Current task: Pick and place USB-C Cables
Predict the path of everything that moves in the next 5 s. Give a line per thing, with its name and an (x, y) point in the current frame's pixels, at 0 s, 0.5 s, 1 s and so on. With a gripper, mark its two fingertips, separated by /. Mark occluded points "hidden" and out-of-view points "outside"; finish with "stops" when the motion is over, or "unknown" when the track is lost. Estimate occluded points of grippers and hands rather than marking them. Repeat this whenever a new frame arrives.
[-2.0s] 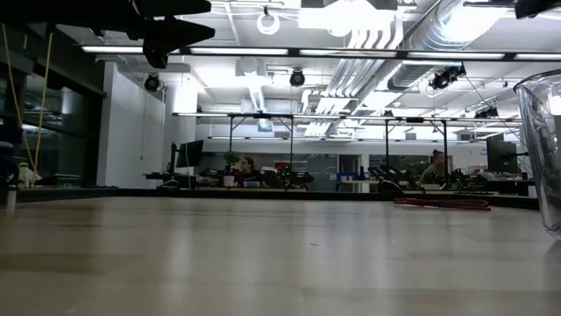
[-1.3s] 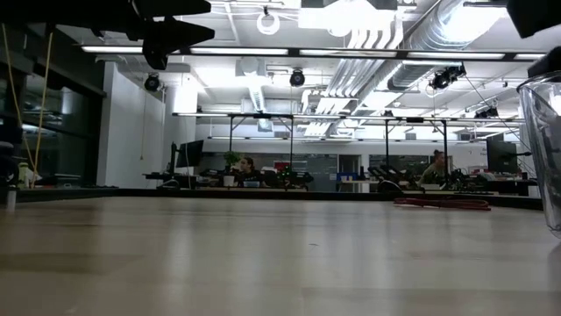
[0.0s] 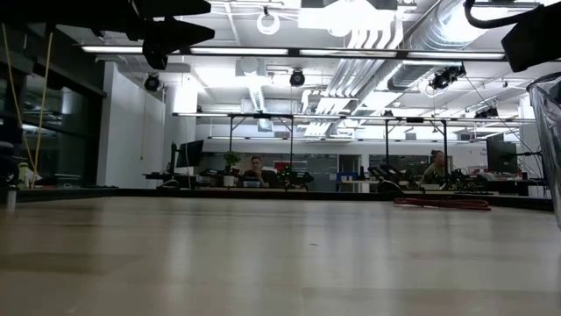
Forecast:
red coiled USB-C cable: (442, 204) (442, 204) (442, 204) (442, 204) (442, 204) (442, 204) (442, 204) (443, 198) (444, 193) (445, 188) (346, 114)
robot's right gripper: outside outside outside outside/(492, 21) (362, 8)/(379, 16) (381, 113)/(396, 109) (408, 183)/(417, 177) (405, 206)/(415, 204) (404, 208)/(414, 207) (414, 196)/(415, 195) (351, 118)/(351, 118)

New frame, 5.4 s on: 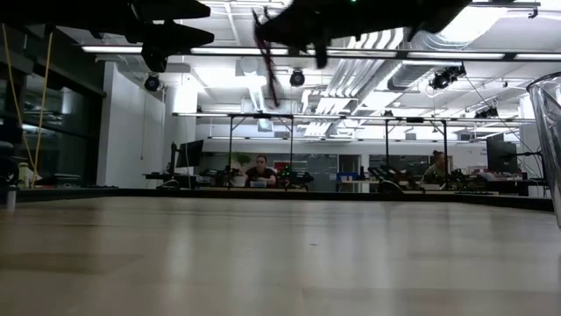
red coiled USB-C cable: (266, 54) (249, 40) (249, 41) (250, 42) (250, 43) (272, 39) (359, 15) hidden hidden hidden hidden
robot's right gripper: (261, 36)/(261, 37) outside/(245, 1) (245, 2)/(245, 3) (245, 3)/(245, 4) (245, 3)/(245, 4) (243, 2)/(244, 3) outside outside outside outside outside

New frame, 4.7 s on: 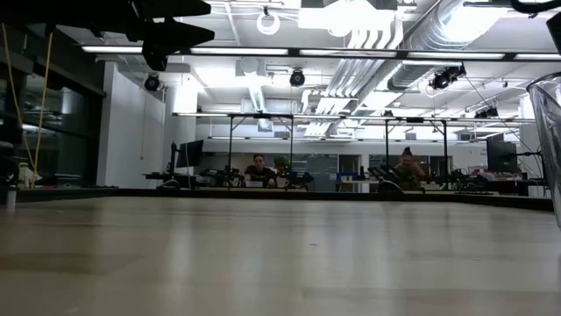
robot's right gripper: outside outside outside outside outside outside outside outside outside outside outside/(399, 5)

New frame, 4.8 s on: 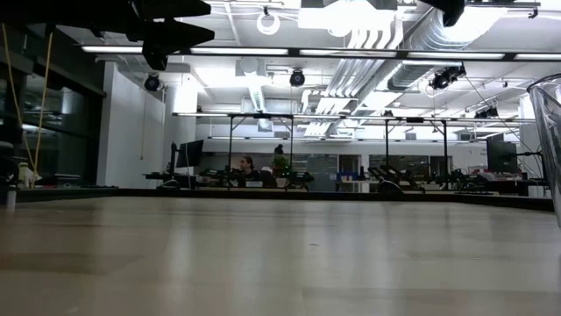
robot's right gripper: outside (415, 2)/(408, 16) (416, 13)/(409, 27) outside/(428, 3) (425, 13)/(425, 23) (422, 39)/(427, 48) (423, 60)/(427, 68) (431, 58)/(431, 68) (428, 72)/(425, 82) (428, 83)/(425, 93) (428, 85)/(426, 92)

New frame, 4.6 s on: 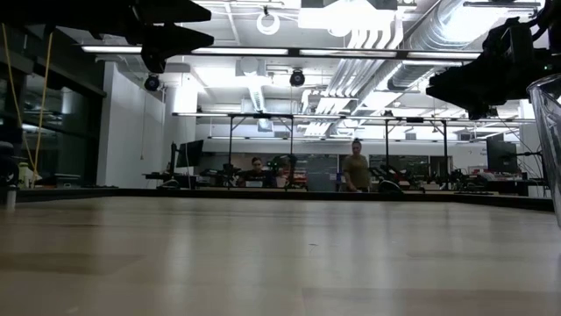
robot's left gripper: (215, 29)/(213, 8) (215, 29)/(213, 8) (214, 29)/(213, 8) (214, 33)/(214, 14) (201, 9)/outside (169, 12)/outside (158, 59)/(154, 50) (150, 67)/(150, 67) (151, 69)/(151, 69) stops

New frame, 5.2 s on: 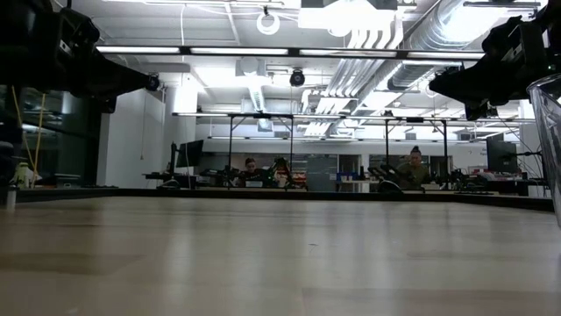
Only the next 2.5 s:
robot's left gripper: (152, 73)/(152, 73) (151, 71)/(151, 71) (142, 51)/(142, 51) stops

